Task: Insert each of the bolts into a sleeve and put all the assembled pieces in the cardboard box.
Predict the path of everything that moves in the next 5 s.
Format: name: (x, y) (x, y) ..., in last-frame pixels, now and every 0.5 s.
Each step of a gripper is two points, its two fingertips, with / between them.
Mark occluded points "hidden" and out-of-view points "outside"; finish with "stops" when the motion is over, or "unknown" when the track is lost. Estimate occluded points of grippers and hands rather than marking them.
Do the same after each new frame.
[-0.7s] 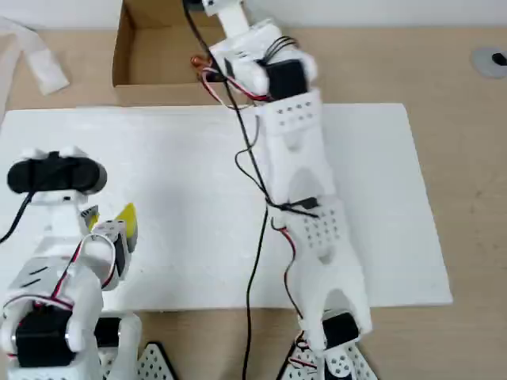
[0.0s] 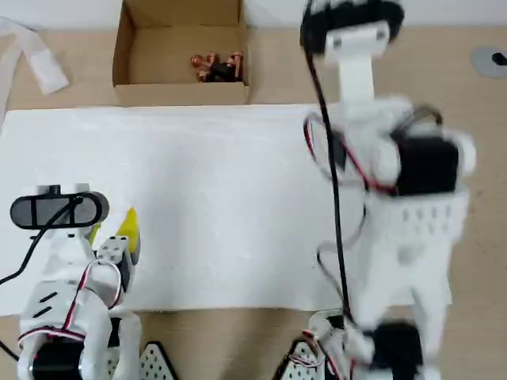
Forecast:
left gripper: (99, 214)/(132, 207) (99, 215)/(119, 213) (99, 217)/(106, 218) (101, 227)/(107, 228) stops
right gripper: (349, 127)/(383, 123) (337, 162)/(366, 159) (326, 198)/(349, 196) (325, 219)/(333, 218) stops

